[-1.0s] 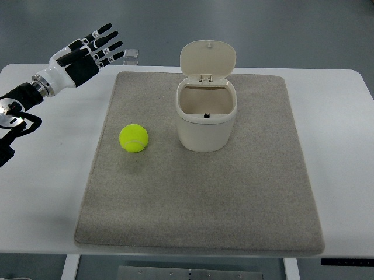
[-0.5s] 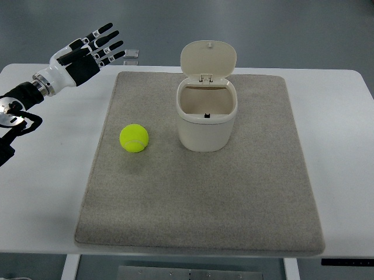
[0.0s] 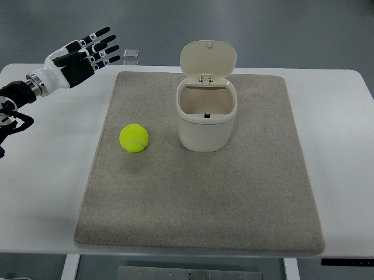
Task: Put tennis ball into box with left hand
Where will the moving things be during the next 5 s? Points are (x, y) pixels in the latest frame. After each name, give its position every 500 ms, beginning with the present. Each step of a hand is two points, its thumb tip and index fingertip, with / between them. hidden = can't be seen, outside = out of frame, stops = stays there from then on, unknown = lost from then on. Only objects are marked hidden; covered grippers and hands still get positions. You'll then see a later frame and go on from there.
yellow tennis ball: (134, 138) (134, 138) (134, 138) (134, 138) (133, 137) (132, 133) (130, 129) (123, 109) (153, 102) (183, 93) (196, 89)
left robot hand: (106, 44)/(109, 29) (105, 82)/(107, 49) (110, 108)/(125, 74) (115, 133)/(143, 99) (119, 147)/(153, 116) (121, 145)/(150, 122) (124, 144)/(147, 127) (118, 125)/(143, 110) (146, 117)/(175, 105) (174, 108)/(205, 98) (187, 105)/(217, 94)

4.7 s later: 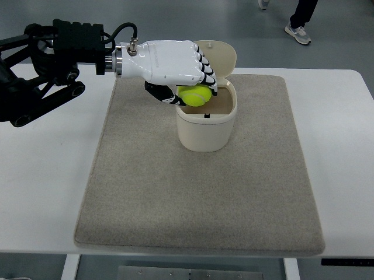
yellow tennis ball: (195, 90) (198, 89) (202, 95) (210, 117) (202, 113) stops
left robot hand: (185, 105)/(216, 94) (189, 104)/(219, 94) (190, 104)/(222, 93) (177, 103)/(219, 87) (132, 95)/(171, 61) (115, 71)/(129, 9) (104, 61)/(103, 8) (98, 57)/(97, 22) (97, 43)/(99, 26) (101, 36)/(104, 25) (95, 31)/(100, 22)

